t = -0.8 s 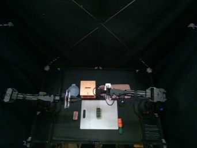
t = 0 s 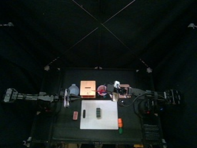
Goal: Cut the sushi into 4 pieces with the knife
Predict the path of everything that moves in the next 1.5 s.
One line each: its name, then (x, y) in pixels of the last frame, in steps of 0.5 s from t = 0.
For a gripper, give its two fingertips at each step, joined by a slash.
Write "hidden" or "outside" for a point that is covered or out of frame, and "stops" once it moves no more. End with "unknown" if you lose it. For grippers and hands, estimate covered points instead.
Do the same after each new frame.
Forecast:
red plastic knife: (99, 91) (97, 98) (96, 100) (96, 100)
left gripper: (81, 97)/(81, 98) (84, 98)/(84, 102) (87, 97)/(88, 103) (89, 99)/(89, 101)
right gripper: (103, 91)/(102, 92) (103, 98)/(103, 99) (103, 99)/(103, 100) (103, 99)/(103, 100)

